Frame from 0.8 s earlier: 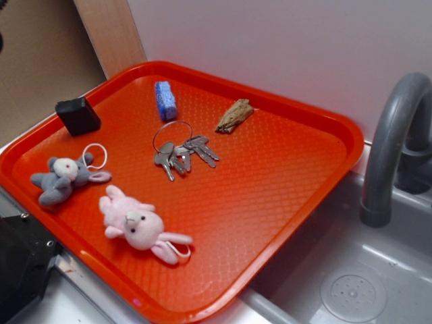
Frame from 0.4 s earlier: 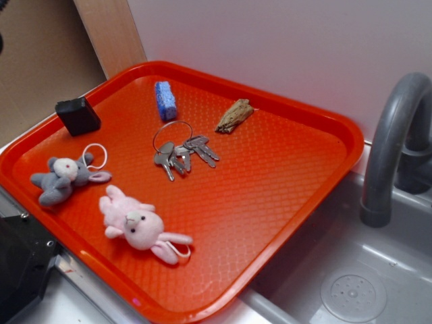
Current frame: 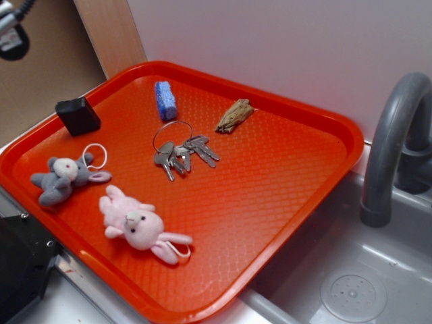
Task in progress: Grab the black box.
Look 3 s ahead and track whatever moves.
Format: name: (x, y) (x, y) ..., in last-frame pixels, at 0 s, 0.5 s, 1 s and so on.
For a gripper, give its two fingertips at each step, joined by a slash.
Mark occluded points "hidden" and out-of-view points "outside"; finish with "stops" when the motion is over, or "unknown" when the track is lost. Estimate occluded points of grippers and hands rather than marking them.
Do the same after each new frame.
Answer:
robot's right gripper: (0, 30)/(20, 47) (33, 3)/(50, 28) (59, 20)/(71, 50) (68, 65)/(76, 99) (78, 94)/(85, 126) (76, 111)/(81, 135) (68, 89)/(79, 107)

